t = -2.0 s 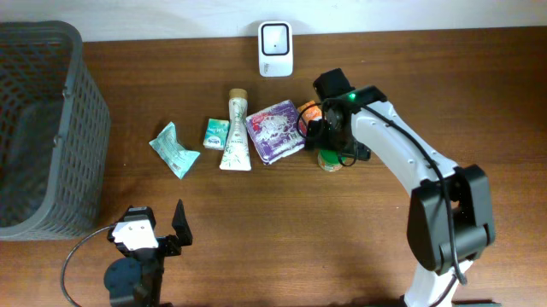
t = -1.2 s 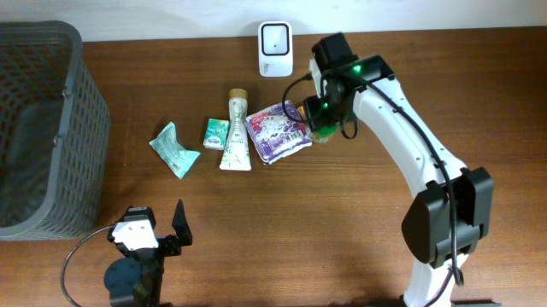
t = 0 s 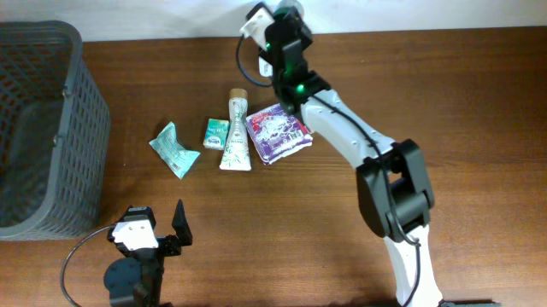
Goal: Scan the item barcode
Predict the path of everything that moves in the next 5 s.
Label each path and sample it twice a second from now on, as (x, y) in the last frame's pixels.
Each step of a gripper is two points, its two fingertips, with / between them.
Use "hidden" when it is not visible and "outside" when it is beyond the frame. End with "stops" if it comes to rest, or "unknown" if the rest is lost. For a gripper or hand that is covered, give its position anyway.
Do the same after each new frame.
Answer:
small jar with green lid: (289, 10) hidden hidden hidden hidden (541, 153) stops
purple and red soft pack: (278, 131) (278, 131) (278, 131) (278, 131) (278, 131) (278, 131) (278, 131) (278, 131) (278, 131) (278, 133) (308, 137)
right gripper: (278, 12)/(301, 12) (323, 14)/(346, 13) (368, 16)/(392, 15) (395, 17)/(419, 15) outside outside outside outside (280, 114)/(296, 121) (285, 123)/(291, 129) (316, 127)/(318, 132)

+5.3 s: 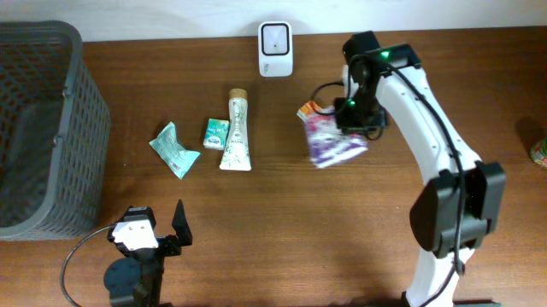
purple and red soft pack: (334, 139) (385, 158) (355, 157) (337, 151) (335, 142) (334, 133) (315, 69) (310, 30) (322, 27) (473, 80) (503, 123)
right gripper: (340, 125)/(344, 129) (375, 153)/(381, 156) (318, 145)/(344, 150) (300, 139)/(329, 145) (322, 136)/(337, 142) (343, 134)/(346, 138) (330, 77)/(330, 83) (323, 39)/(324, 46) (331, 37)/(333, 44) (472, 80)/(473, 87) (475, 86)/(503, 125)

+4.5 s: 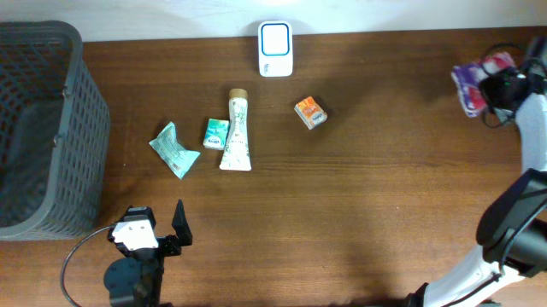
purple and red soft pack: (484, 84) (504, 126) stops
small orange tissue pack: (310, 113) (310, 113) (310, 113) hidden hidden (310, 113) (293, 126) (276, 139) (303, 154) stops
right gripper: (482, 83)/(483, 90) (474, 86)/(504, 128) (368, 93)/(378, 116) (299, 109)/(304, 129) (287, 128)/(311, 147) (283, 136)/(308, 151) (278, 132)/(293, 145) (273, 128)/(278, 139) (315, 148)/(320, 154) (304, 142)/(324, 148) (306, 150)/(305, 159)

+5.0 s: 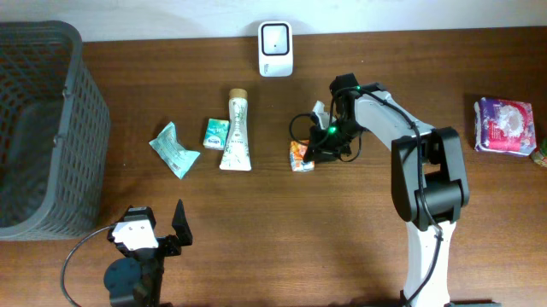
small orange tissue pack: (302, 156) (288, 140) (275, 124) (275, 135) (297, 74) hidden hidden hidden hidden (454, 101) hidden
right gripper: (306, 150)/(305, 159) (294, 138)/(293, 146) (281, 126)/(280, 132) (282, 135)/(281, 142) (295, 78)/(303, 75) (291, 58)/(302, 53) (282, 51)/(295, 46) (279, 49)/(291, 44) (323, 40)/(336, 36) (421, 83)/(432, 89) (418, 96)/(442, 116)

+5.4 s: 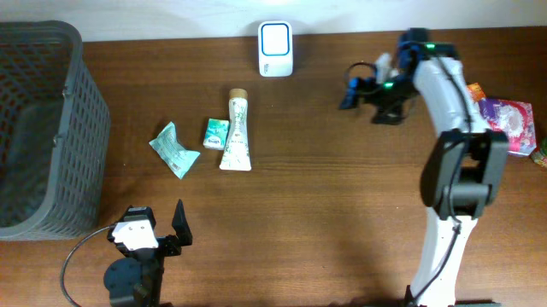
white tube with gold cap: (237, 132) (237, 132) (237, 132) (237, 132) (245, 138) (255, 146) (265, 153) stops
right gripper: (341, 107)/(375, 121) (267, 115)/(301, 122) (237, 126)/(261, 127) (228, 141)/(250, 139) (230, 145)/(255, 142) (234, 146)/(262, 143) (238, 147)/(270, 143) (243, 146)/(270, 143) (249, 145)/(270, 143) (244, 149)/(273, 144) (245, 149)/(273, 144)

